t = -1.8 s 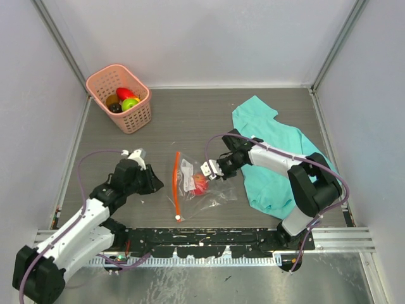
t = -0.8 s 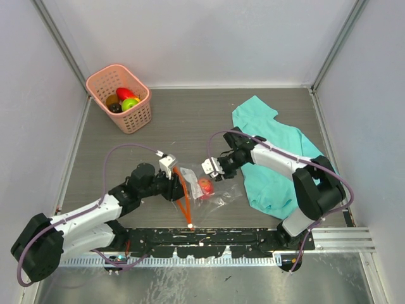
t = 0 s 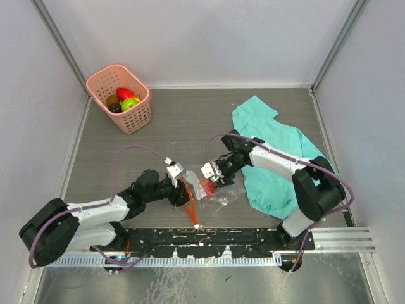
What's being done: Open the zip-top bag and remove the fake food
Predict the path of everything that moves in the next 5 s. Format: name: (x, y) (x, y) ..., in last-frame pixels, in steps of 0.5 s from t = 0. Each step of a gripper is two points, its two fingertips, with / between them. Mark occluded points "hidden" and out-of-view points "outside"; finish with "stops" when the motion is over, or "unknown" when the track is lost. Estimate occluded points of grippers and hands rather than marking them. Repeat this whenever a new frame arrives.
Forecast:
clear zip-top bag with orange zipper: (210, 193) (210, 194) (211, 195) (210, 195) (209, 194) (210, 193) (213, 191) (211, 186) stops
red fake apple: (206, 188) (203, 189) (200, 189) (197, 188) (196, 187) (196, 186) (197, 186) (190, 184) (184, 185) (180, 181) (165, 160)
robot's left gripper: (189, 188)/(194, 196) (190, 188)/(198, 199) (190, 186)/(200, 199) (191, 185)/(203, 198) (193, 182)/(205, 195) (194, 181)/(206, 193) (194, 181)/(205, 194) (187, 182)/(198, 195) (180, 186)/(193, 197) (174, 182)/(188, 191) (162, 164)/(178, 170)
robot's right gripper: (215, 187)/(209, 177) (212, 189)/(209, 183) (209, 189)/(208, 187) (207, 190)/(207, 189) (207, 191)/(207, 191) (207, 191)/(207, 190) (212, 182)/(212, 181) (213, 178)/(213, 177) stops

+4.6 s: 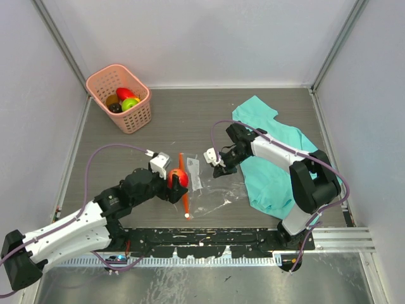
red fake apple: (178, 179) (160, 153) (143, 128) (125, 103) (117, 96) (112, 96) (116, 103) (120, 107) stops
robot's left gripper: (171, 179)/(186, 188) (157, 158)/(174, 162) (146, 137)/(160, 136) (126, 114)/(138, 105) (113, 104)/(124, 92) (107, 103)/(118, 89) (104, 103)/(118, 86) (105, 106)/(120, 90) (129, 123)/(139, 114) (165, 166)/(173, 162) (171, 180)/(178, 176)
robot's right gripper: (214, 177)/(214, 176) (214, 177)/(214, 176) (215, 178)/(213, 174) (215, 178)/(213, 173) (216, 178)/(213, 173) (216, 178)/(213, 173) (216, 177)/(213, 172) (216, 177)/(214, 172) (218, 176)/(215, 169) (219, 171)/(216, 164) (220, 172)/(217, 164)

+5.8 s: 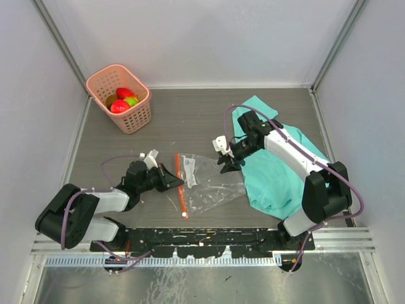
clear zip-top bag with orange zipper: (207, 184) (173, 167) (146, 167) (123, 167) stops
robot's left gripper: (183, 182)/(183, 181) (160, 170)/(161, 169) (130, 169)/(130, 169) (98, 188)/(111, 168) (104, 171)/(118, 152) (117, 111)/(133, 106) (113, 93)/(130, 97) (115, 97)/(132, 100) (105, 107)/(127, 109) (115, 110)/(134, 113) (117, 110)/(135, 114)
robot's right gripper: (221, 172)/(218, 164) (222, 171)/(219, 164) (222, 171)/(220, 164) (223, 170)/(221, 162) (232, 155)/(234, 138) (268, 96)/(289, 81) (275, 72)/(301, 57) (274, 72)/(300, 59) (270, 77)/(295, 64) (268, 79)/(292, 67) (268, 81)/(291, 69)

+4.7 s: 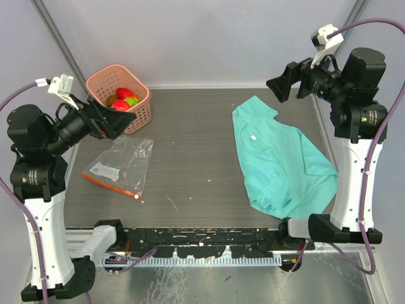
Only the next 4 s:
robot's right gripper: (268, 81)/(292, 69) (266, 82)/(289, 70) (268, 77)/(291, 65) (264, 76)/(286, 65) (266, 74)/(288, 63) (266, 75)/(289, 65) (269, 74)/(294, 64) stops

